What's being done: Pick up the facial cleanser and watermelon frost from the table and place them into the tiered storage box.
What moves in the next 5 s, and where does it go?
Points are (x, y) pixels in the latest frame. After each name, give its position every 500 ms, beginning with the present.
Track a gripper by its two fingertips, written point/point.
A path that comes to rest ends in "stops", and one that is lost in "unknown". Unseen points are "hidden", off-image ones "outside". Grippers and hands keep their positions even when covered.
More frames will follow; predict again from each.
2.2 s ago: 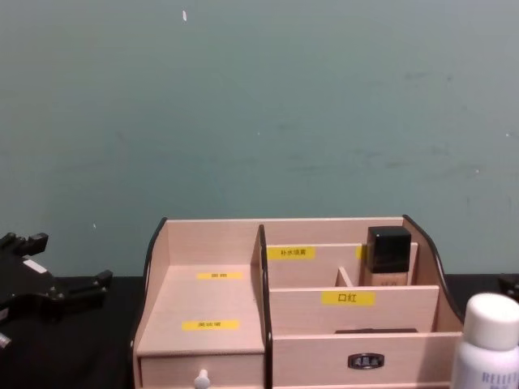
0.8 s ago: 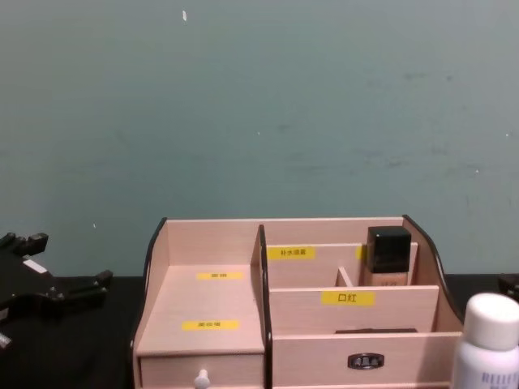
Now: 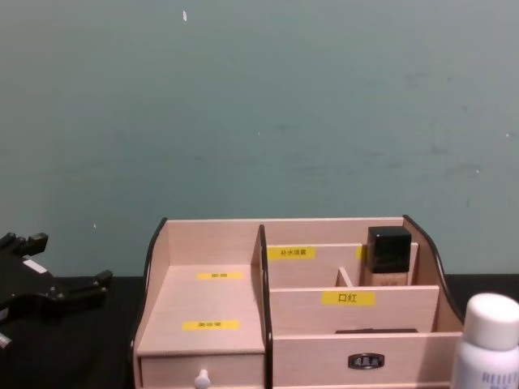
white spray bottle: (485, 387) (485, 387) (485, 387) (485, 387) (485, 387) (485, 387) (485, 387) (486, 387) (487, 387) (472, 356) (412, 229)
robot's right gripper: outside outside outside outside outside (475, 387)/outside (453, 381)/(508, 339) (457, 379)/(505, 342) (466, 371)/(498, 347) (462, 336)/(494, 312) (395, 212)/(427, 191)

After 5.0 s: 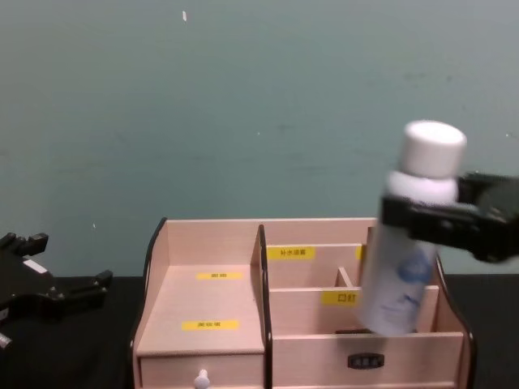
white spray bottle: (412, 229) (341, 198) (324, 196) (322, 203) (315, 219) (313, 248) (311, 260) (306, 260) (301, 259) stops
robot's right gripper: (395, 212)/(427, 191) (310, 176)/(344, 158) (304, 179)/(337, 162) (305, 183)/(337, 167) (295, 198)/(327, 182) (294, 234)/(325, 218) (294, 247)/(325, 231) (291, 232)/(340, 206) (297, 201)/(352, 171) (346, 252)/(406, 215) outside/(434, 342)

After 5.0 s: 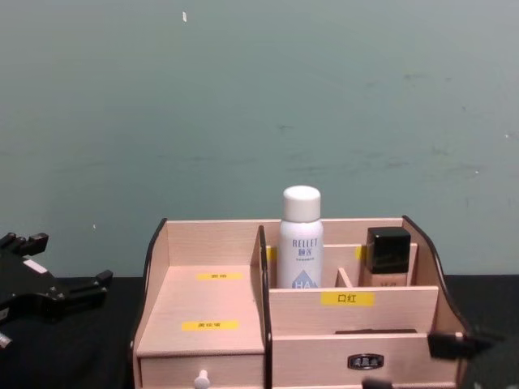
cream jar with blue lid: hidden hidden hidden hidden hidden hidden hidden hidden (325, 372) (251, 295) (226, 275)
robot's right gripper: outside/(434, 342) outside outside outside outside outside outside outside (300, 367)/(347, 333) (218, 282)/(268, 252) (190, 262)/(238, 236)

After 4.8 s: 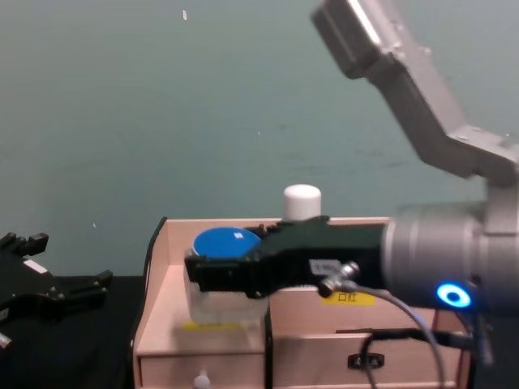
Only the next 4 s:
cream jar with blue lid: (227, 277) (224, 271) (221, 272) (220, 276) (219, 280) (216, 288) stops
robot's right gripper: (196, 267)/(245, 239) (195, 261)/(241, 237) (192, 262)/(238, 240) (191, 266)/(237, 243) (192, 271)/(237, 249) (184, 272)/(246, 242) (206, 200)/(270, 169) (357, 114)/(424, 86) (487, 143)/outside

